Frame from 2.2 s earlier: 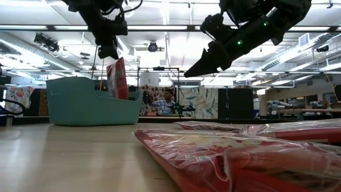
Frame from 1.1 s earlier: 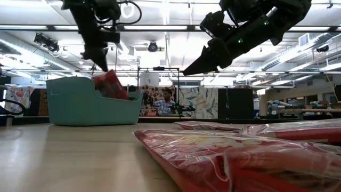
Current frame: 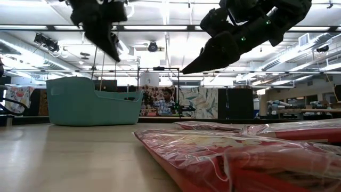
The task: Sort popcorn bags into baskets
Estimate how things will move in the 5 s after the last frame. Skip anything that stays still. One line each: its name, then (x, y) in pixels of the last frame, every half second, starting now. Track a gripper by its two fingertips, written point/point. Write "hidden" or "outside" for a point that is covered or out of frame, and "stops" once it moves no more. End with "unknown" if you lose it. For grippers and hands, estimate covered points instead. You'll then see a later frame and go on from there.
red popcorn bag: (209, 127) (209, 127) (209, 127) (209, 127) (211, 127) (221, 127) (227, 127) (229, 126) (229, 126) (228, 126) (217, 114)
robot's left gripper: (120, 61)/(117, 59) (143, 74)/(141, 75) (149, 103)/(145, 105) (168, 103)/(166, 107) (185, 106)/(183, 110) (182, 128)/(182, 132) (184, 121)/(185, 125) (203, 125)/(205, 128) (203, 129)/(205, 131) stops
robot's right gripper: (184, 71)/(183, 72) (208, 101)/(206, 100) (216, 108)/(214, 107) (222, 114)/(223, 113) (227, 111)/(228, 110) (230, 101)/(227, 100) (251, 110)/(243, 104) (257, 115)/(248, 108) (258, 123)/(248, 116) (255, 126)/(245, 118) (225, 107)/(218, 99)

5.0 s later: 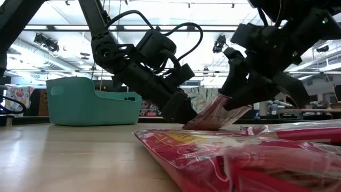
red popcorn bag: (217, 114) (216, 111) (225, 106) (228, 90) (216, 80) (206, 78) (195, 75) (161, 65) (128, 70) (119, 72) (109, 88)
robot's left gripper: (202, 129)/(204, 132) (197, 118)/(198, 120) (193, 106)/(194, 107) (185, 80)/(185, 81) (190, 70)/(191, 72) (189, 73)/(190, 74) (182, 81)/(182, 81) (149, 49)/(149, 50) (119, 58)/(118, 60) (112, 59)/(111, 61) (102, 77)/(100, 78)
robot's right gripper: (225, 107)/(218, 99) (222, 106)/(221, 105) (228, 98)/(228, 98) (229, 81)/(229, 81) (212, 68)/(212, 68) (206, 64)/(206, 63) (214, 60)/(213, 58) (227, 72)/(227, 69) (219, 67)/(220, 64) (224, 78)/(225, 75) (224, 80)/(225, 78)

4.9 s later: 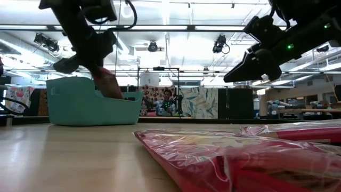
red popcorn bag: (109, 87) (109, 91) (108, 98) (107, 100) stops
red popcorn bag: (245, 162) (245, 162) (245, 162) (245, 162) (245, 162) (236, 157) (218, 148) (197, 139) (176, 129) (172, 127) (173, 127)
robot's left gripper: (103, 75)/(101, 77) (101, 78)/(95, 83) (109, 61)/(104, 64) (147, 70)/(140, 71) (172, 80)/(163, 78) (168, 128)/(144, 122) (165, 140)/(156, 143) (161, 104)/(155, 107) (143, 115)/(134, 121) (135, 116)/(126, 124) (136, 121)/(127, 129)
robot's right gripper: (224, 80)/(225, 78) (224, 79)/(225, 78) (224, 79)/(224, 77) (225, 80)/(224, 80) (225, 81)/(224, 81) (227, 85)/(226, 84) (227, 85)/(226, 84) (226, 86)/(225, 85) (221, 89)/(220, 88) (217, 90)/(216, 89) (216, 88)/(215, 87)

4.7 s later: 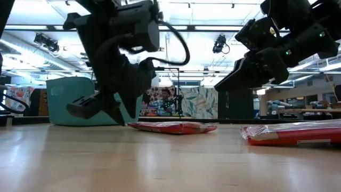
red popcorn bag: (173, 127) (174, 127) (176, 126) (176, 93) (175, 61) (146, 68) (118, 71) (108, 75) (106, 78) (106, 76) (106, 75)
robot's left gripper: (134, 117)/(124, 126) (138, 120)/(129, 129) (136, 123)/(133, 126) (145, 103)/(145, 103) (145, 59)/(145, 59) (122, 56)/(122, 56) (94, 56)/(94, 56) (85, 59)/(85, 59) (99, 60)/(98, 60) (102, 58)/(102, 58) (105, 65)/(105, 65)
robot's right gripper: (216, 89)/(215, 88) (216, 88)/(215, 87) (216, 88)/(215, 87) (216, 88)/(215, 87) (214, 83)/(214, 82) (214, 82)/(214, 80) (214, 82)/(214, 80) (214, 81)/(214, 80) (213, 80)/(213, 79) (212, 78)/(212, 77) (211, 77)/(212, 76)

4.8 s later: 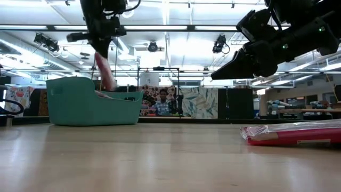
red popcorn bag: (106, 72) (108, 79) (110, 86) (112, 93) stops
robot's left gripper: (106, 61)/(106, 61) (106, 74)/(106, 74) (106, 84)/(105, 84) (119, 77)/(112, 78) (132, 86)/(132, 86) (113, 92)/(111, 93) (90, 85)/(88, 86) (122, 80)/(119, 81) (150, 80)/(148, 82) (166, 86)/(163, 89) (182, 92)/(180, 93)
robot's right gripper: (212, 77)/(212, 76) (211, 76)/(211, 75) (211, 76)/(211, 75) (211, 76)/(211, 75) (211, 75)/(211, 74) (210, 73)/(210, 73) (210, 72)/(210, 72) (211, 75)/(211, 75) (223, 92)/(222, 92) (281, 88)/(275, 91) (291, 98)/(283, 99)

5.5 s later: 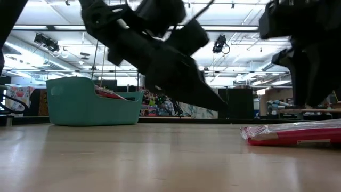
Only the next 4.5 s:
red popcorn bag: (304, 133) (304, 133) (305, 135) (304, 135) (301, 134) (298, 135) (296, 134) (295, 132) (286, 118) (266, 85)
robot's left gripper: (226, 108)/(225, 109) (255, 119)/(256, 122) (259, 133)/(260, 138) (257, 133)/(258, 138) (256, 132)/(258, 137) (256, 131)/(259, 135) (257, 128)/(261, 132) (253, 128)/(256, 132) (208, 98)/(207, 101) (204, 64)/(202, 75)
robot's right gripper: (311, 105)/(300, 105) (330, 99)/(318, 98) (333, 116)/(322, 117) (321, 112)/(315, 119) outside (331, 112)/(332, 128) (316, 125)/(316, 137) (320, 129)/(320, 130) (281, 106)/(281, 108) (257, 81)/(257, 82)

